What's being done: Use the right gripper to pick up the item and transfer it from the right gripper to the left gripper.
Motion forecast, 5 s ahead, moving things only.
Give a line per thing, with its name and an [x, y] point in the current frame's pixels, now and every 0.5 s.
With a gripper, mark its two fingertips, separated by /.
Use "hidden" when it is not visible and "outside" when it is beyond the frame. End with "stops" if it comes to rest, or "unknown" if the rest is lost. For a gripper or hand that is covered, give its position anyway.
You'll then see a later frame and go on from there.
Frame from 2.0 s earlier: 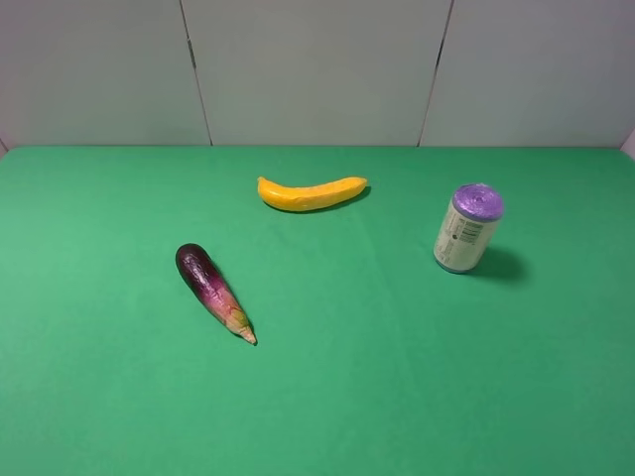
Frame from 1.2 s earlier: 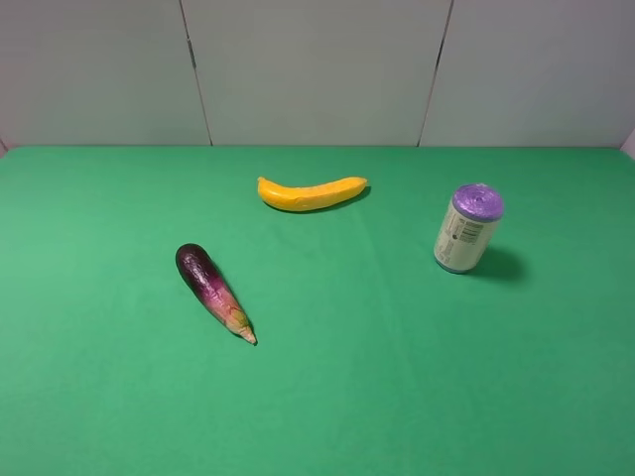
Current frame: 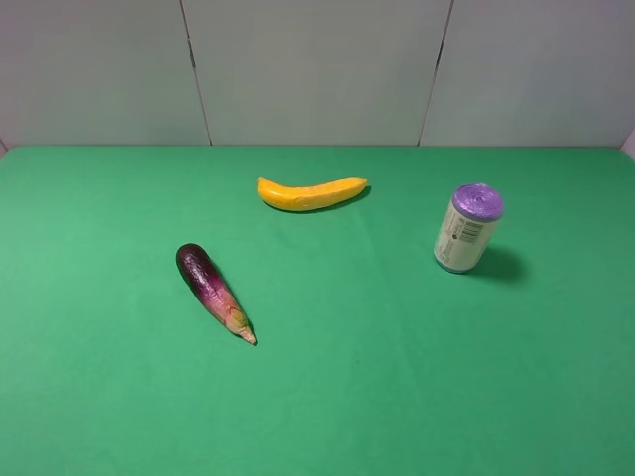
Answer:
purple bag roll with white label: [468, 228] [468, 228] [468, 228] [468, 228] [468, 228] [468, 228] [469, 228] [469, 229] [469, 230] [481, 211] [491, 173]
right gripper: outside [538, 152]/[624, 143] [475, 161]/[553, 150] [447, 194]/[515, 183] [434, 218]/[499, 206] [437, 232]/[499, 219] [440, 239]/[496, 226] [449, 237]/[491, 225] [449, 238]/[491, 226] [459, 219]/[504, 207] [464, 180]/[516, 170]

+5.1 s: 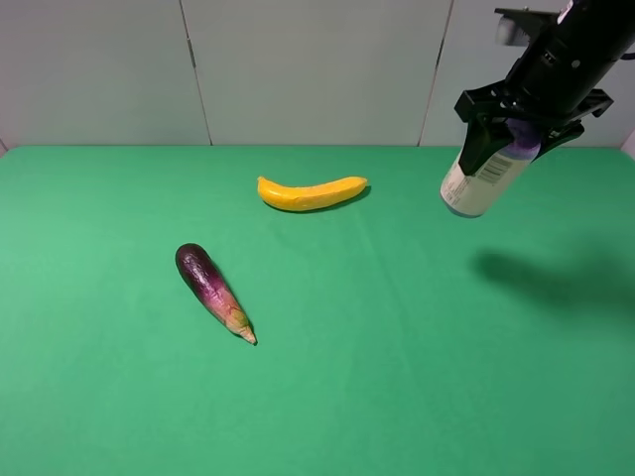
purple bag roll with white label: [492, 167] [468, 159] [444, 150] [381, 159] [346, 156] [337, 121] [337, 124] [330, 122] [292, 136] [273, 155] [270, 157]
left gripper: outside outside outside outside [57, 263]/[10, 197] [126, 266]/[75, 194] [197, 251]/[162, 175] [272, 250]/[237, 168] [288, 227]/[251, 148] [304, 235]/[265, 148] [306, 230]/[274, 159]
right gripper: [465, 174]/[518, 165] [445, 166]/[494, 158] [424, 157]/[469, 149] [364, 172]/[403, 157] [331, 174]/[366, 155] [327, 140]/[358, 121] [328, 144]/[358, 124] [319, 143]/[351, 122] [283, 160]/[315, 132] [264, 187]/[298, 150] [262, 190]/[296, 153]

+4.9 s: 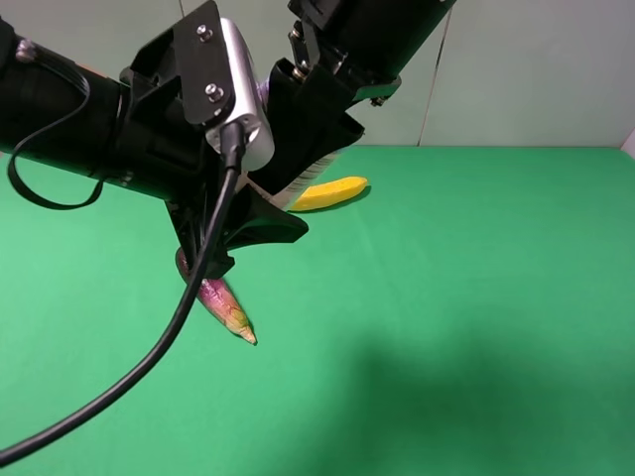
left gripper: [306, 230]/[274, 159] [307, 231]/[274, 160] [305, 226]/[273, 157] [305, 221]/[273, 153] [306, 214]/[274, 148] [306, 216]/[274, 150] [306, 218]/[275, 151] stops
right gripper: [262, 189]/[296, 153] [262, 190]/[296, 153] [268, 207]/[300, 139] [296, 191]/[321, 127] [328, 173]/[345, 113] [378, 142]/[391, 87] [428, 111]/[437, 62] outside outside outside outside

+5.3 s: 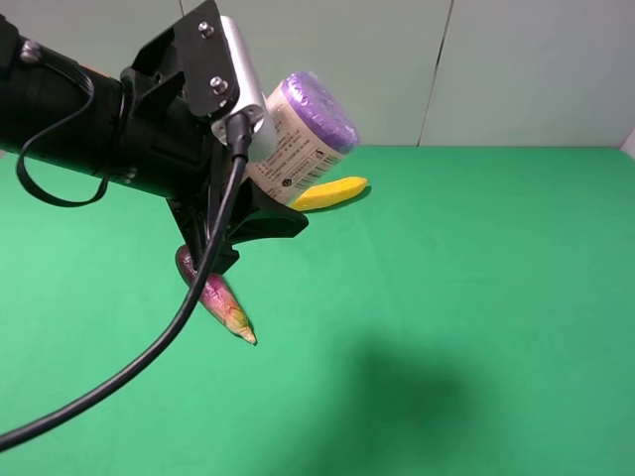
purple bag roll with white label: [282, 159] [257, 141] [221, 128] [113, 139] [75, 155] [102, 166] [118, 190] [120, 194] [130, 211] [134, 218] [134, 218]
left gripper: [307, 224]/[275, 157] [289, 203]/[244, 152] [258, 184]/[199, 150] [150, 186]/[85, 164] [113, 196]/[49, 177] [135, 203]/[79, 185] [146, 224]/[95, 207] [148, 227]/[97, 209] [157, 227]/[98, 216] [159, 225]/[94, 218] [123, 184]/[44, 176]

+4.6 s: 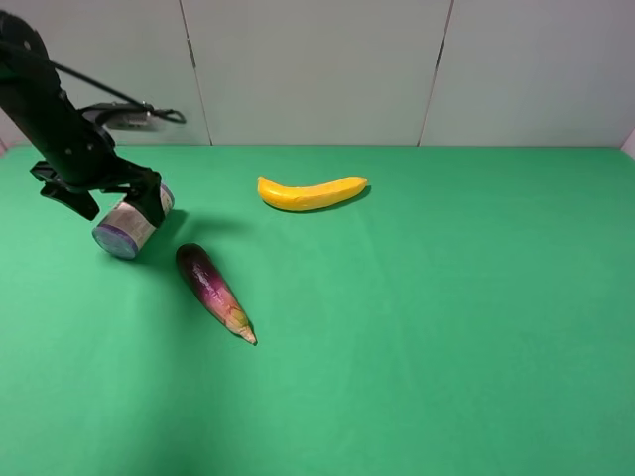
left gripper: [159, 224]/[93, 217] [109, 168]/[25, 160] [41, 83]/[0, 77] outside outside outside outside outside outside outside outside

